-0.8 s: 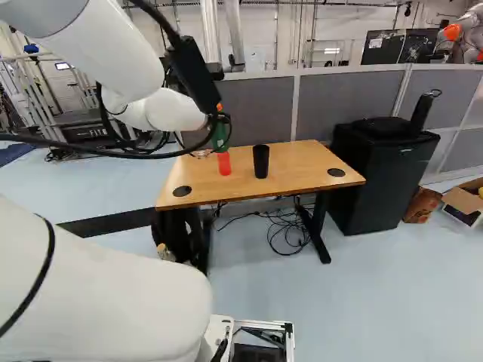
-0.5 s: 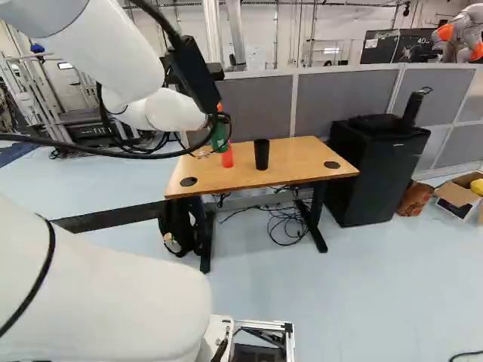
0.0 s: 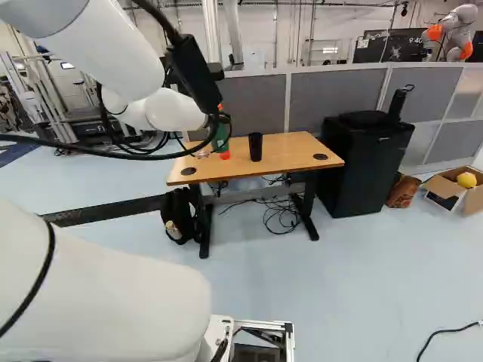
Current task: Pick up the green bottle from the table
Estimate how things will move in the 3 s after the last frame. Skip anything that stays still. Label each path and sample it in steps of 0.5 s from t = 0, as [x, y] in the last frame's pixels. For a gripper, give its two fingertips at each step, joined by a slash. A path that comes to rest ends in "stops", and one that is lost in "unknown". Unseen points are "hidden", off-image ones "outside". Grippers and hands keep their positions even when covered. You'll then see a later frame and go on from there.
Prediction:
green bottle: [220, 131] [221, 134] [223, 149] [224, 164] [225, 175] [225, 182] [225, 189]
robot gripper: [211, 124]/[228, 122] [212, 127]/[229, 125] [214, 142]/[231, 141] [215, 158]/[233, 157] [216, 169]/[233, 168] [216, 176]/[234, 175] [216, 184]/[234, 183]

